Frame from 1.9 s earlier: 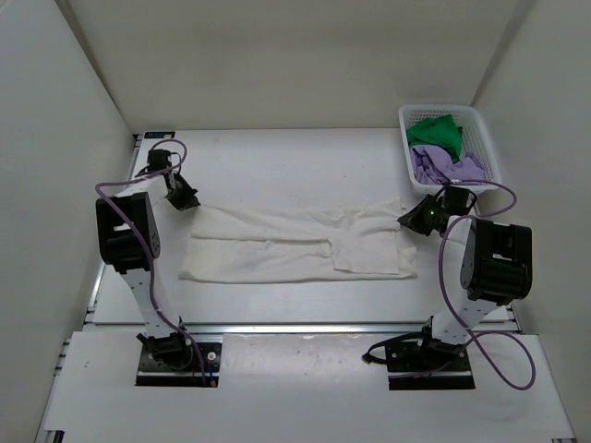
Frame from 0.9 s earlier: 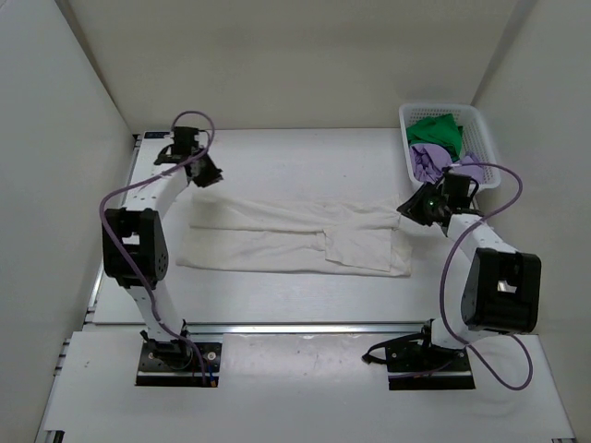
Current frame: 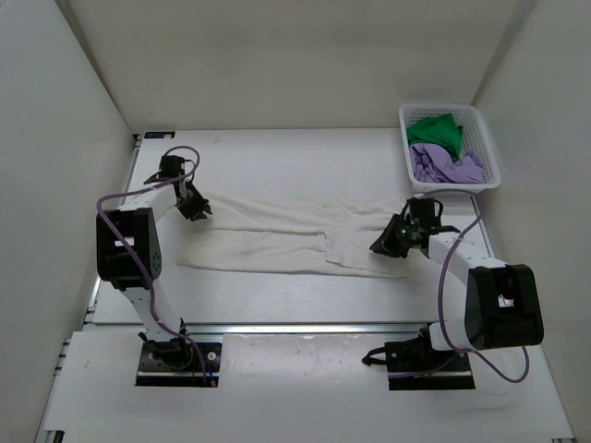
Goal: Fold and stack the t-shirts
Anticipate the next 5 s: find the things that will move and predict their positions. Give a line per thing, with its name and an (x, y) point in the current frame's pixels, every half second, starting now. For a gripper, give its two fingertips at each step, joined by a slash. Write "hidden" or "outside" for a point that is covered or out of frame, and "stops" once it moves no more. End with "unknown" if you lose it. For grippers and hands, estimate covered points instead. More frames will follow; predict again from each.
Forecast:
white t-shirt: (295, 236) (295, 236) (263, 211) (264, 205) (264, 205) (264, 205) (264, 205) (264, 205) (264, 205) (274, 216) (294, 231)
robot's left gripper: (207, 216)/(212, 212) (239, 214)/(239, 214) (232, 216)/(233, 216) (239, 203)/(241, 202) (253, 213)/(253, 212) (206, 150)/(210, 146) (196, 162)/(201, 157) (203, 173)/(208, 168) (206, 184)/(211, 180) (213, 191)/(219, 187) (230, 195)/(247, 187)
robot's right gripper: (371, 248)/(373, 248) (347, 226)/(347, 226) (289, 161)/(294, 163) (286, 111)/(292, 112) (327, 248)/(327, 248) (272, 259)/(281, 260) (229, 254)/(236, 257) (232, 250)/(236, 253) (240, 248)/(240, 248) (275, 262)/(275, 262) (321, 272)/(321, 272)

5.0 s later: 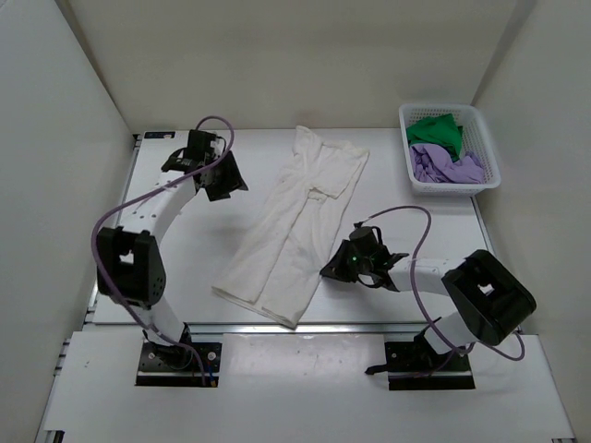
white t-shirt: (294, 231) (294, 231) (294, 230) (290, 226) (259, 222) (259, 222) (259, 222) (267, 223) (272, 224) (271, 224) (271, 233)
robot's left gripper: (230, 195)/(248, 187) (252, 191)/(272, 187) (274, 183)/(286, 181) (272, 175)/(272, 175) (209, 208)/(230, 195) (208, 277)/(226, 267) (206, 306)/(224, 295) (223, 311)/(239, 302) (240, 315)/(252, 305) (244, 311)/(244, 311) (233, 315)/(233, 315)
robot's right gripper: (321, 272)/(321, 272) (335, 269)/(341, 271) (339, 269)/(344, 271) (346, 271)/(351, 273) (322, 274)/(331, 275) (306, 301)/(317, 302) (300, 303)/(302, 304) (325, 287)/(325, 287) (326, 300)/(333, 303) (329, 301)/(329, 301) (328, 304)/(328, 304)

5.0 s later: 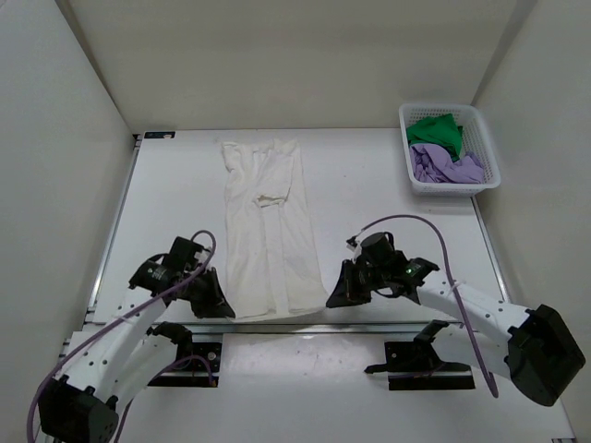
white t-shirt: (271, 234) (269, 211) (267, 203) (269, 201) (270, 200) (270, 200) (270, 200) (270, 200) (273, 207) (282, 221) (286, 225)
robot's left gripper: (233, 314)/(233, 314) (234, 248)/(234, 248) (232, 225)/(234, 224) (224, 214)/(239, 203) (251, 240)/(254, 238) (242, 263)/(247, 259) (231, 266)/(241, 258) (234, 264)/(239, 259) (238, 261)/(239, 260) (230, 293)/(231, 293) (244, 202)/(245, 201)
robot's right gripper: (328, 304)/(328, 304) (313, 217)/(313, 217) (306, 199)/(306, 199) (306, 186)/(309, 187) (307, 213)/(307, 213) (326, 242)/(326, 242) (321, 235)/(327, 237) (318, 244)/(323, 246) (319, 246)/(319, 246) (332, 299)/(332, 299) (336, 197)/(336, 197)

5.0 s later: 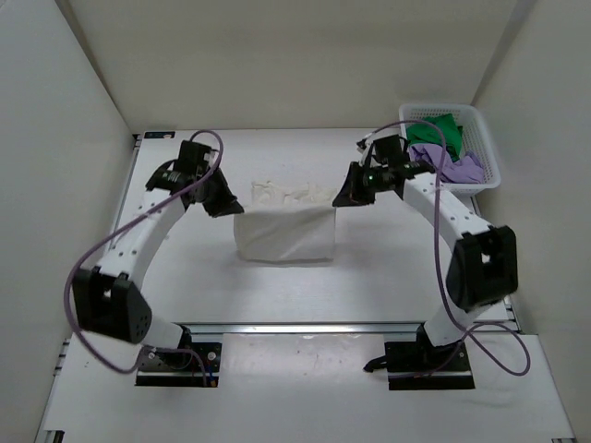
white t-shirt: (285, 226) (293, 214) (295, 199) (295, 198) (252, 180) (194, 163) (187, 164) (187, 164) (181, 162) (174, 160) (172, 160)
robot's left gripper: (241, 210)/(242, 210) (252, 189)/(252, 188) (243, 169)/(249, 165) (312, 199)/(312, 199) (258, 191)/(258, 191) (176, 164)/(176, 164) (158, 168)/(158, 168) (197, 142)/(197, 142) (210, 182)/(210, 182) (202, 173)/(223, 160) (246, 205)/(271, 192)
robot's right gripper: (335, 204)/(335, 204) (332, 180)/(332, 180) (333, 161)/(338, 162) (372, 198)/(372, 198) (363, 242)/(363, 242) (355, 252)/(355, 252) (352, 249)/(352, 249) (348, 245)/(348, 245) (350, 244)/(350, 244) (350, 243)/(351, 243) (352, 235)/(352, 235)

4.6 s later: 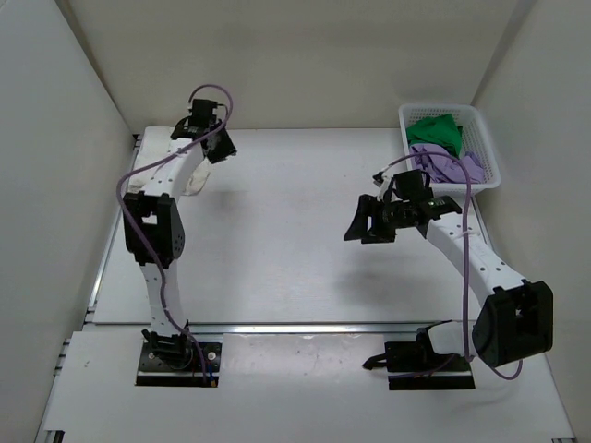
purple t-shirt: (445, 166) (445, 166) (445, 166) (445, 166) (445, 166) (445, 166) (445, 166) (444, 163) (425, 144) (386, 155) (365, 228)
robot's left gripper: (224, 157)/(234, 152) (254, 225)/(278, 212) (282, 239)/(297, 230) (287, 218)/(291, 215) (277, 209)/(278, 209) (279, 222)/(285, 222) (273, 228)/(279, 228) (272, 230)/(278, 229) (286, 217)/(293, 217) (242, 193)/(248, 188) (255, 213)/(265, 209)
robot's right gripper: (345, 238)/(359, 240) (348, 237)/(348, 237) (339, 221)/(339, 221) (326, 209)/(331, 210) (411, 158)/(411, 158) (422, 164)/(433, 169) (417, 163)/(426, 167) (429, 138)/(429, 138) (449, 84)/(449, 84) (426, 73)/(426, 73) (363, 190)/(363, 190)

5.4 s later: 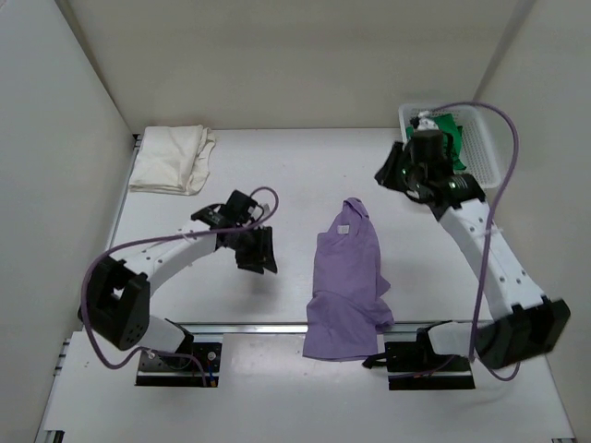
purple t-shirt: (347, 287) (347, 287) (347, 287) (349, 286) (351, 285) (329, 265) (322, 247) (322, 242) stops
robot's left gripper: (263, 271)/(277, 270) (292, 297)/(309, 297) (316, 307)/(317, 307) (301, 289)/(312, 287) (310, 307)/(323, 306) (291, 252)/(291, 252) (300, 163)/(304, 161) (259, 215)/(284, 205) (254, 272)/(277, 261) (271, 262)/(278, 259) (253, 215)/(253, 214)
robot's right gripper: (379, 176)/(381, 176) (370, 236)/(380, 239) (371, 251)/(383, 255) (376, 256)/(376, 256) (380, 251)/(380, 251) (377, 261)/(377, 261) (347, 270)/(352, 271) (355, 209)/(355, 209) (308, 184)/(322, 184) (296, 189)/(309, 189) (312, 154)/(312, 154)

